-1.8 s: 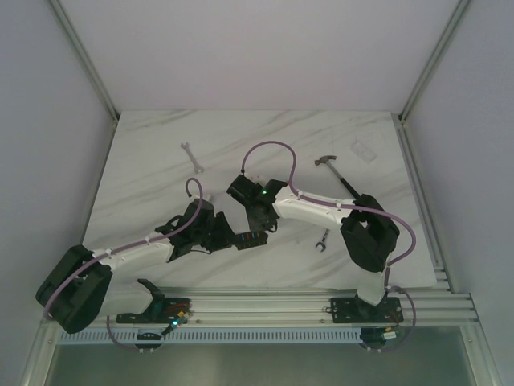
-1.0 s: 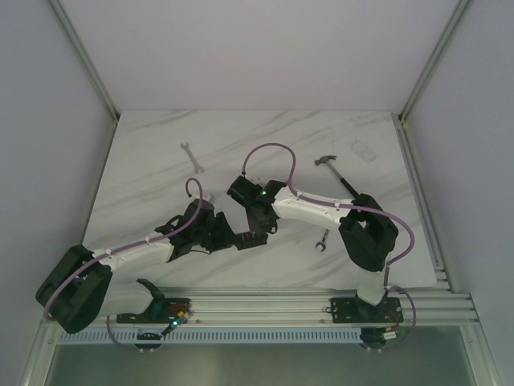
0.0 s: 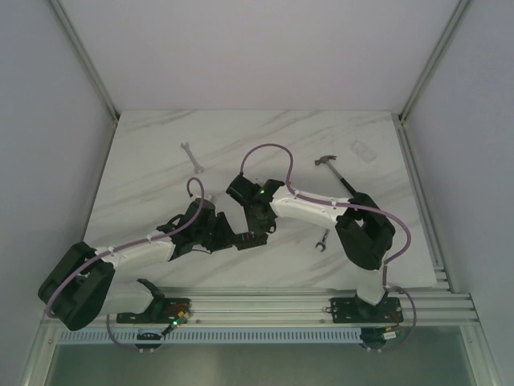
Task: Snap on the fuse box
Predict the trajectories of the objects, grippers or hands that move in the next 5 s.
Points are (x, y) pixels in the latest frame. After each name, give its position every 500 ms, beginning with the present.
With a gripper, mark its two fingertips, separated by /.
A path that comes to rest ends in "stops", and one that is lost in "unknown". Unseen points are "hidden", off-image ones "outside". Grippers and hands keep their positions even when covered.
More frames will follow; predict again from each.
robot's left gripper: (232, 244)/(240, 241) (232, 244)/(240, 241) (231, 244)/(239, 241) (231, 243)/(240, 240) (231, 244)/(240, 241) (231, 245)/(240, 242) (231, 245)/(240, 241) (231, 239)/(240, 235) (223, 235)/(236, 230) (221, 232)/(240, 224) (220, 232)/(242, 222)
robot's right gripper: (259, 235)/(259, 235) (259, 236)/(259, 236) (260, 234)/(260, 234) (255, 229)/(256, 229) (257, 232)/(259, 232) (258, 234)/(258, 234) (258, 235)/(258, 235) (255, 231)/(259, 230) (283, 198)/(297, 195) (285, 186)/(302, 182) (281, 182)/(299, 177)

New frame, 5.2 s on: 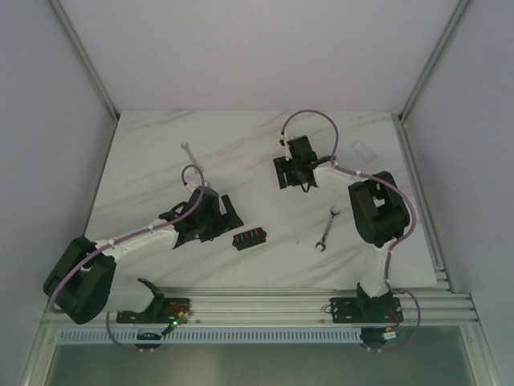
robot's left gripper: (220, 233)/(241, 223) (220, 233)/(241, 223) (219, 233)/(240, 224) (219, 233)/(240, 224) (219, 233)/(241, 224) (220, 230)/(241, 221) (221, 228)/(241, 219) (221, 226)/(242, 217) (222, 226)/(242, 216) (222, 226)/(243, 216) (234, 212)/(252, 205)
robot's right gripper: (281, 183)/(298, 178) (279, 183)/(292, 179) (280, 185)/(289, 181) (283, 184)/(290, 182) (283, 184)/(289, 182) (285, 185)/(290, 184) (284, 210)/(289, 208) (284, 213)/(291, 210) stops

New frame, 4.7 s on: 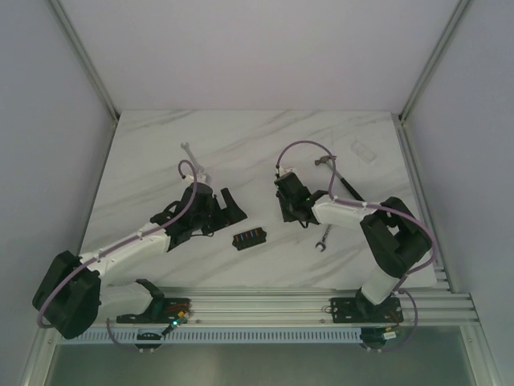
robot's left gripper: (224, 224)/(245, 215) (240, 208)/(254, 203) (253, 207)/(263, 203) (259, 206)/(266, 202) (260, 207)/(265, 204) (263, 206)/(265, 204) (265, 205)/(265, 205) (263, 203)/(263, 203) (253, 198)/(253, 198) (252, 189)/(252, 189) (253, 188)/(253, 188)
robot's right gripper: (286, 215)/(291, 213) (278, 209)/(283, 206) (267, 211)/(271, 207) (265, 211)/(269, 207) (263, 209)/(267, 206) (263, 210)/(267, 207) (263, 210)/(267, 207) (261, 208)/(267, 205) (262, 201)/(270, 198) (255, 195)/(259, 195) (254, 194)/(256, 193)

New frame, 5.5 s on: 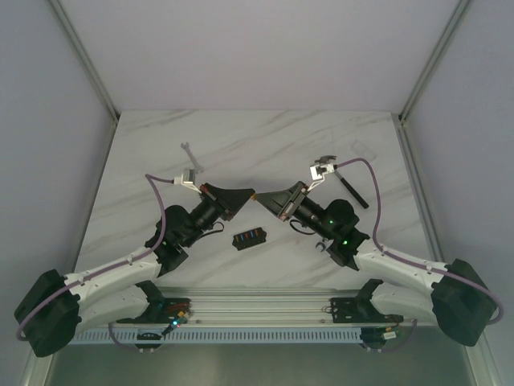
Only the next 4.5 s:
black fuse box: (250, 239) (250, 239) (250, 239) (250, 239) (250, 239) (250, 241) (250, 250) stops
small orange fuse: (255, 197) (255, 202) (255, 206) hidden (273, 225) (273, 224) (270, 230) (264, 241) (261, 241) (260, 241)
robot's left gripper: (253, 189)/(253, 189) (251, 193)/(252, 193) (233, 213)/(237, 210) (222, 237)/(232, 233) (230, 225)/(244, 222) (248, 230)/(256, 229) (246, 240)/(253, 239) (234, 238)/(245, 234) (225, 248)/(238, 243) (225, 250)/(237, 245)
robot's right gripper: (255, 195)/(256, 195) (256, 198)/(256, 198) (263, 207)/(264, 207) (274, 219)/(275, 218) (273, 222)/(275, 222) (275, 219)/(277, 219) (269, 227)/(271, 227) (265, 241)/(267, 240) stops

